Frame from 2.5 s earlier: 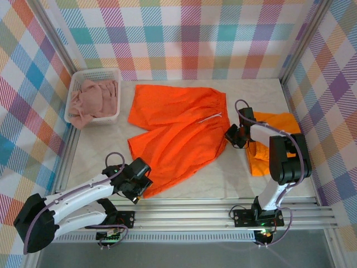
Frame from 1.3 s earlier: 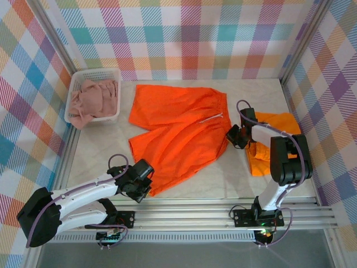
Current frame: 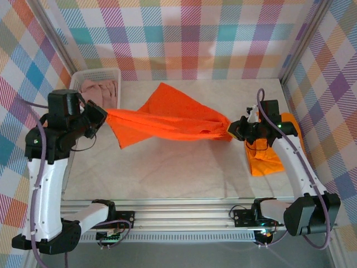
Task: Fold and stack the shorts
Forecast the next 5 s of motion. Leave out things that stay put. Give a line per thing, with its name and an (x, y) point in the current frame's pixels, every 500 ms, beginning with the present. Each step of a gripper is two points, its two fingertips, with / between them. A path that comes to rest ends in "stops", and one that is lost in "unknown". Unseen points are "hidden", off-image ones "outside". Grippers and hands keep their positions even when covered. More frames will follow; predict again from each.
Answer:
red-orange shorts: (167, 119) (170, 129) (174, 132) (176, 131) (177, 131) (178, 132) (177, 134) (175, 139) (172, 143) stops
robot's left gripper: (103, 113)/(103, 113) (107, 116)/(107, 116) (125, 105)/(125, 105) (136, 95)/(136, 95) (135, 91)/(147, 77) (148, 116)/(160, 102) (149, 142)/(160, 129) (138, 160)/(149, 146) (135, 124)/(147, 109) (149, 124)/(161, 112) (145, 124)/(157, 112)
robot's right gripper: (228, 130)/(228, 131) (230, 134)/(230, 135) (232, 135)/(232, 136) (233, 133)/(233, 134) (235, 118)/(241, 132) (208, 104)/(218, 118) (206, 110)/(216, 123) (204, 114)/(214, 126) (191, 111)/(203, 120) (207, 134)/(220, 145) (213, 140)/(224, 152)

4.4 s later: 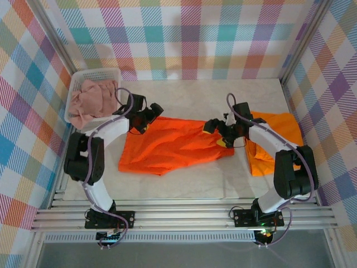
red-orange shorts: (172, 143) (173, 143) (173, 143) (173, 143) (173, 143) (177, 143) (180, 143) (185, 142) (197, 137) (208, 131) (209, 134)
robot's left gripper: (148, 125)/(160, 112) (146, 125)/(158, 113) (142, 117)/(155, 106) (140, 121)/(154, 113) (136, 136)/(150, 129) (136, 137)/(150, 130) (136, 139)/(150, 131) (134, 141)/(148, 133) (141, 144)/(154, 136) (167, 138)/(175, 134) (188, 135)/(194, 132)
robot's right gripper: (204, 131)/(216, 141) (212, 140)/(223, 152) (215, 137)/(227, 148) (224, 129)/(240, 136) (223, 141)/(236, 145) (222, 145)/(232, 147) (225, 146)/(227, 146) (235, 132)/(237, 132) (250, 109)/(252, 108) (243, 108)/(245, 107) (243, 107)/(245, 106)

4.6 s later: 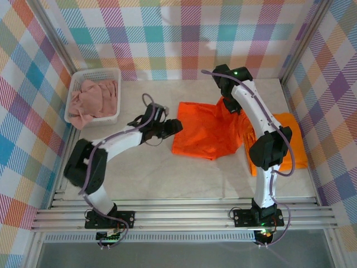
red-orange shorts: (211, 130) (208, 135) (205, 139) (203, 142) (202, 142) (200, 141) (198, 141) (197, 142) stops
robot's left gripper: (175, 132)/(182, 128) (186, 139)/(192, 136) (175, 161)/(181, 159) (171, 165)/(178, 161) (164, 145)/(173, 140) (172, 154)/(175, 153) (180, 159)/(180, 158) (182, 157)/(183, 157) (175, 159)/(180, 157) (163, 131)/(175, 119) (178, 122)/(188, 109)
robot's right gripper: (243, 108)/(245, 107) (243, 107)/(245, 106) (240, 110)/(242, 109) (244, 117)/(246, 116) (244, 106)/(246, 105) (232, 104)/(234, 103) (216, 109)/(218, 108) (198, 125)/(199, 124) (181, 138)/(190, 134) (185, 118)/(199, 124) (176, 128)/(185, 138)

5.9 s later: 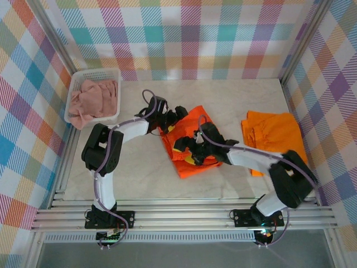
red-orange shorts: (193, 142) (193, 142) (193, 142) (193, 143) (193, 144) (194, 144) (194, 144) (195, 145) (195, 144) (199, 143) (231, 138)
robot's left gripper: (175, 125)/(186, 115) (191, 101)/(206, 95) (197, 119)/(211, 113) (196, 119)/(210, 113) (193, 105)/(208, 100) (176, 125)/(190, 117) (179, 151)/(194, 145) (179, 151)/(193, 145) (179, 151)/(193, 145) (174, 145)/(189, 139) (170, 144)/(185, 139)
robot's right gripper: (174, 148)/(185, 158) (206, 142)/(219, 148) (197, 143)/(209, 150) (200, 153)/(211, 162) (202, 142)/(215, 149) (213, 130)/(228, 135) (212, 129)/(224, 131) (210, 134)/(217, 137) (206, 134)/(211, 136) (215, 133)/(215, 133) (242, 126)/(243, 126)

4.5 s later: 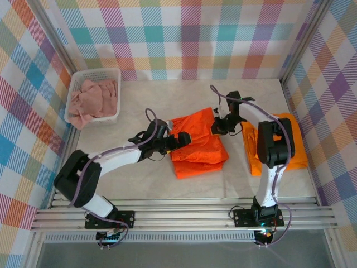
red-orange shorts: (197, 143) (229, 139) (253, 136) (266, 134) (273, 133) (274, 135) stops
robot's left gripper: (175, 147)/(189, 140) (171, 144)/(185, 138) (171, 145)/(186, 139) (171, 146)/(186, 140) (171, 148)/(186, 142) (171, 148)/(186, 142) (161, 140)/(177, 134) (142, 136)/(160, 129) (93, 105)/(111, 91) (84, 100)/(99, 89) (95, 115)/(105, 109)
robot's right gripper: (213, 134)/(213, 134) (240, 126)/(241, 126) (260, 121)/(260, 120) (272, 117)/(273, 117) (288, 115)/(288, 115) (289, 116)/(299, 111) (264, 109)/(287, 110) (242, 131)/(256, 143) (242, 128)/(253, 141) (241, 123)/(253, 132) (239, 124)/(251, 133)

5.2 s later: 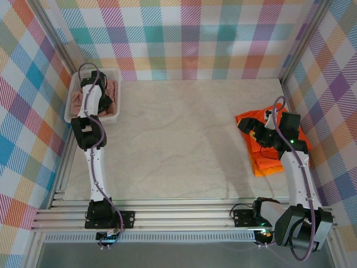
pink shorts: (94, 102) (118, 87) (144, 81) (176, 109) (195, 126) (195, 124) (188, 115) stops
robot's left gripper: (101, 111)/(101, 111) (82, 49)/(82, 49) (153, 47)/(154, 47) (159, 102)/(175, 99) (179, 139)/(195, 145) (180, 151)/(181, 152) (135, 78)/(145, 76) (166, 111)/(185, 110) (143, 127)/(161, 121) (135, 132)/(153, 126) (128, 133)/(144, 122)
robot's right gripper: (238, 124)/(250, 133) (239, 123)/(251, 130) (239, 123)/(252, 129) (234, 127)/(248, 132) (227, 132)/(242, 138) (228, 132)/(243, 138) (227, 133)/(242, 138) (223, 129)/(239, 133) (210, 102)/(222, 112) (213, 100)/(219, 109) (215, 103)/(216, 104)

